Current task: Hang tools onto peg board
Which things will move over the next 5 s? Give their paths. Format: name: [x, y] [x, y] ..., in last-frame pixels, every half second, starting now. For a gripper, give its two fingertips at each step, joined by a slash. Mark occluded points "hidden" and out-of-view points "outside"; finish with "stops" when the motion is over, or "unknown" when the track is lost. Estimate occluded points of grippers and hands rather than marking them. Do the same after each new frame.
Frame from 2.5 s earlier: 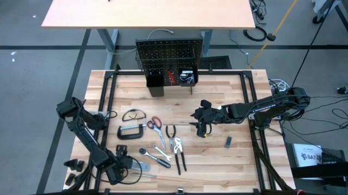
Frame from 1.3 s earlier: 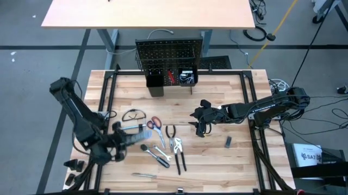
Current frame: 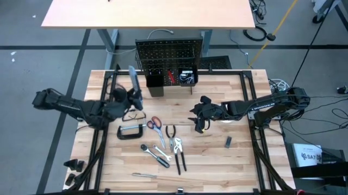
flat grey metal tool: [136, 86] [133, 77] [130, 69] [132, 68] [131, 66] [133, 66] [137, 66] [140, 66] [142, 69] [145, 74] [149, 80]
robot's left gripper: [138, 88]/[141, 89] [139, 73]/[141, 74] [137, 69]/[138, 68] [137, 72]/[137, 73] [135, 70]/[135, 71] [138, 71]/[139, 72] [141, 69]/[141, 71] [144, 71]/[145, 72] [146, 73]/[147, 74] [145, 72]/[148, 77] [141, 73]/[144, 78]

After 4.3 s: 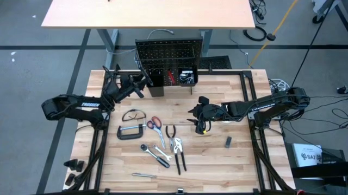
flat grey metal tool: [144, 71] [147, 78] [150, 82] [150, 82] [150, 82] [151, 82] [155, 79] [159, 77] stops
robot's left gripper: [147, 74]/[149, 77] [143, 73]/[147, 77] [138, 76]/[141, 82] [139, 88]/[142, 93] [135, 81]/[136, 82] [144, 81]/[144, 81] [154, 79]/[154, 79] [158, 77]/[158, 77] [160, 78]/[160, 78] [157, 77]/[157, 77] [148, 93]/[148, 93]

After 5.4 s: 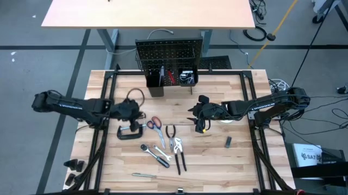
robot's left gripper: [143, 115]/[143, 115] [141, 129]/[141, 129] [150, 133]/[150, 135] [161, 139]/[160, 143] [165, 136]/[164, 140] [168, 134]/[167, 138] [167, 130]/[165, 133] [170, 132]/[167, 134] [178, 140]/[175, 142] [180, 141]/[178, 143] [183, 139]/[180, 140]
robot's right gripper: [187, 118]/[188, 111] [187, 119]/[188, 113] [185, 121]/[186, 114] [183, 124]/[183, 117] [181, 124]/[182, 117] [181, 124]/[182, 117] [181, 124]/[182, 117] [181, 124]/[182, 117] [183, 125]/[184, 118] [194, 123]/[195, 116] [194, 124]/[195, 117]

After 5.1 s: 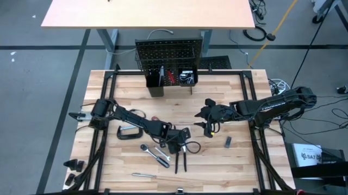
robot's left gripper: [184, 139]/[181, 140] [181, 140]/[177, 141] [175, 136]/[173, 138] [182, 144]/[179, 145] [182, 144]/[179, 147] [177, 133]/[174, 135] [176, 138]/[173, 139] [178, 140]/[175, 142] [178, 142]/[175, 143] [180, 139]/[177, 141] [180, 137]/[177, 138]

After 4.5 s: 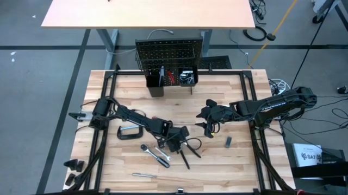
robot's left gripper: [180, 139]/[177, 141] [180, 137]/[177, 138] [179, 137]/[178, 138] [178, 135]/[178, 135] [178, 132]/[178, 132] [170, 145]/[170, 145] [175, 151]/[175, 151] [174, 149]/[174, 149] [172, 145]/[172, 145] [174, 142]/[174, 142] [176, 146]/[176, 146]
robot's right gripper: [195, 124]/[196, 117] [195, 124]/[196, 117] [197, 124]/[198, 118] [195, 133]/[197, 128] [188, 139]/[189, 134] [189, 137]/[191, 134] [190, 143]/[190, 143] [192, 144]/[192, 144] [186, 139]/[188, 138] [182, 142]/[185, 139] [179, 144]/[181, 141]

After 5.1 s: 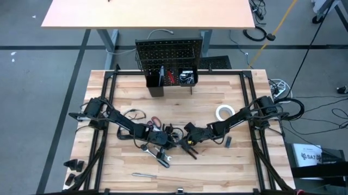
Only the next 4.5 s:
tongue-and-groove pliers: [184, 146] [185, 147] [186, 136] [187, 131] [188, 128] [187, 124] [186, 125] [184, 123] [181, 121] [181, 119]
robot's left gripper: [176, 146]/[176, 146] [173, 145]/[173, 145] [167, 137]/[167, 137] [161, 116]/[161, 116] [164, 109]/[164, 110] [170, 117]/[169, 123] [172, 120]/[170, 126] [172, 119]/[171, 125] [173, 117]/[172, 123] [173, 114]/[172, 119]
robot's right gripper: [178, 145]/[180, 143] [181, 144]/[181, 144] [181, 135]/[182, 135] [179, 127]/[180, 126] [180, 125]/[180, 124] [178, 123]/[178, 123] [176, 125]/[176, 124] [172, 123]/[172, 123] [171, 122]/[171, 121] [171, 120]/[171, 119]

